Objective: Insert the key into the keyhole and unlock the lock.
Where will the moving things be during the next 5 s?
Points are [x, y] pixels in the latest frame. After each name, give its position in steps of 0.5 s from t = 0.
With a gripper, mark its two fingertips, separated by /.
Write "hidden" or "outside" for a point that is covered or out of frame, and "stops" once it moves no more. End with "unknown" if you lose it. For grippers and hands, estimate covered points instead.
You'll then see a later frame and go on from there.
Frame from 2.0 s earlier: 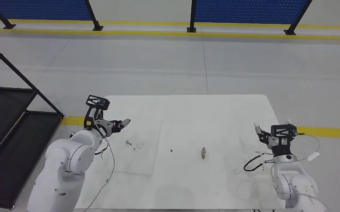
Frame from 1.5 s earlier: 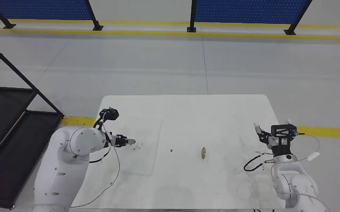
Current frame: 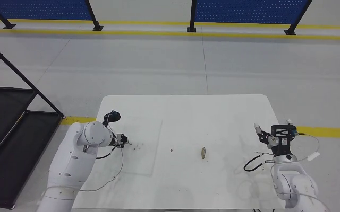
small silver key: [129, 143] [128, 143] [128, 142] [128, 140] [135, 137] [135, 138] [131, 136] stops
robot's left gripper: [125, 142]/[130, 141] [126, 142]/[131, 141] [129, 141]/[129, 141] [125, 136]/[126, 136] [138, 136]/[138, 136] [134, 136]/[134, 136] [129, 134]/[129, 134] stops
robot's right gripper: [253, 124]/[289, 122] [253, 124]/[289, 122] [253, 124]/[289, 122] [253, 124]/[289, 122] [253, 124]/[289, 122] [253, 124]/[289, 122] [253, 124]/[289, 122] [253, 124]/[289, 122] [231, 123]/[263, 117] [203, 143]/[231, 133] [199, 145]/[228, 138]

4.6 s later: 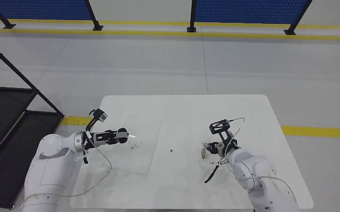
brass padlock: [203, 153] [203, 153] [203, 153] hidden hidden hidden hidden [191, 149] [188, 150] [186, 144] [186, 139]
robot's right gripper: [201, 145]/[229, 135] [199, 145]/[228, 138] [196, 153]/[225, 143] [190, 155]/[219, 145] [189, 157]/[214, 149] [196, 155]/[209, 151] [201, 154]/[205, 153] [194, 150]/[194, 150] [182, 151]/[183, 151] [180, 141]/[180, 141] [181, 138]/[181, 138]

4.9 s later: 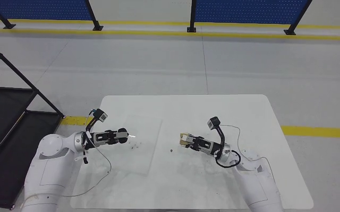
small silver key: [130, 136] [147, 136] [161, 136] [164, 136] [171, 136] [175, 139] [175, 139] [175, 138] [169, 136] [168, 138] [168, 140]
robot's left gripper: [129, 134]/[129, 134] [140, 132]/[140, 131] [161, 134]/[161, 134] [164, 134]/[164, 134] [170, 136]/[170, 136] [174, 136]/[174, 136] [173, 135]/[173, 135] [174, 135]/[174, 135] [166, 134]/[166, 134] [166, 134]/[166, 134] [167, 138]/[167, 138]

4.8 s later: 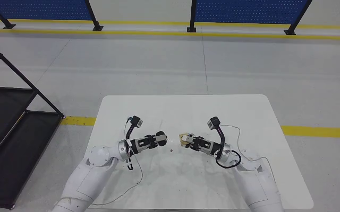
small silver key: [169, 139] [167, 141] [167, 140] [167, 139] [169, 139] [171, 150] [168, 149] [166, 148] [164, 148] [165, 149] [166, 153]
robot's left gripper: [167, 136]/[167, 136] [164, 138]/[164, 138] [164, 137]/[164, 137] [165, 137]/[165, 137] [167, 137]/[167, 137] [169, 149]/[169, 149] [168, 150]/[168, 150] [168, 150]/[168, 150] [164, 155]/[164, 155] [163, 152]/[163, 152] [164, 157]/[164, 157]

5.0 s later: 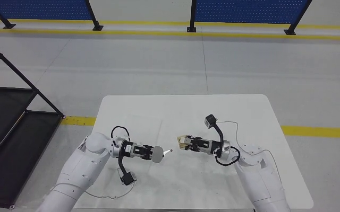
brass padlock: [184, 141] [183, 145] [180, 147] [179, 147] [179, 147] stops
robot's right gripper: [180, 141]/[180, 141] [178, 145]/[178, 145] [174, 148]/[174, 148] [175, 147]/[175, 147] [174, 147]/[174, 147] [173, 147]/[173, 147] [173, 147]/[173, 147] [172, 148]/[172, 148] stops

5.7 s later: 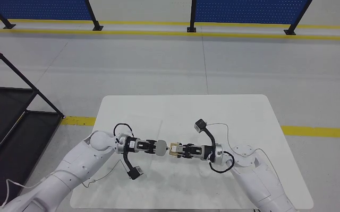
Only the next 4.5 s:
robot's left gripper: [168, 149]/[168, 149] [168, 150]/[168, 150] [156, 144]/[159, 148] [148, 134]/[151, 158] [154, 127]/[154, 164] [157, 131]/[153, 165] [156, 130]/[155, 161] [161, 139]/[159, 151] [163, 141]/[161, 150] [165, 144]/[163, 151]

